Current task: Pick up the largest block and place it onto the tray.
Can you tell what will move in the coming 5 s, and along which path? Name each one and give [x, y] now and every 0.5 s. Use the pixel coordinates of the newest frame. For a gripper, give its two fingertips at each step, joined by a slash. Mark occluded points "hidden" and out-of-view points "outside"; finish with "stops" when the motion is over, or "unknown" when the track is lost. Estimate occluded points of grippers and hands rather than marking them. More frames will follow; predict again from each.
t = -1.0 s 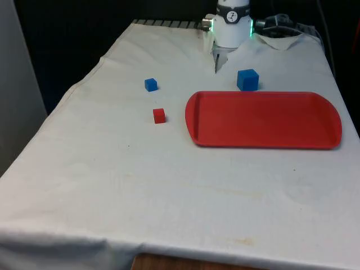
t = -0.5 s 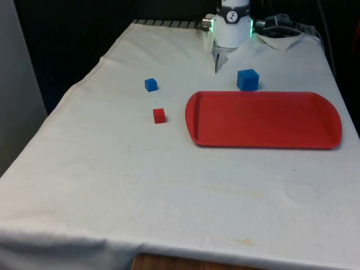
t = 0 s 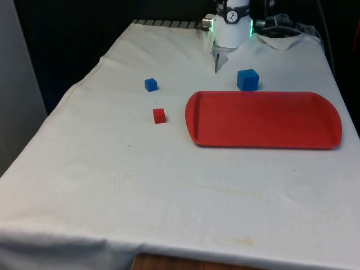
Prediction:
large blue block: [247, 80] [247, 80] [247, 80] [247, 80] [247, 80] [247, 80] [247, 80] [248, 80] [248, 79] [251, 76] [255, 71]
robot gripper: [224, 20]/[266, 19] [223, 35]/[262, 34] [224, 45]/[261, 44] [227, 55]/[261, 53] [229, 63]/[262, 61] [231, 68]/[263, 68] [234, 74]/[264, 74] [234, 79]/[263, 78] [239, 80]/[259, 77] [240, 75]/[261, 73] [244, 70]/[265, 68]

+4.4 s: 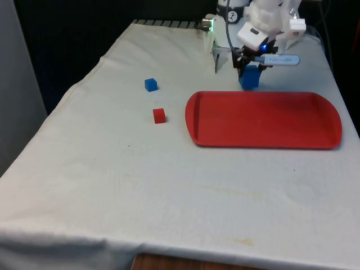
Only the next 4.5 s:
large blue block: [250, 76] [254, 72] [258, 67] [262, 65] [259, 83] [250, 100] [249, 106] [249, 108] [248, 110] [248, 111]
robot gripper: [240, 76]/[260, 74] [243, 71]/[264, 69] [247, 66]/[269, 64] [251, 65]/[274, 62] [247, 82]/[271, 80] [239, 99]/[262, 98] [238, 103]/[261, 103] [238, 98]/[266, 100] [237, 92]/[271, 96] [237, 88]/[274, 93]

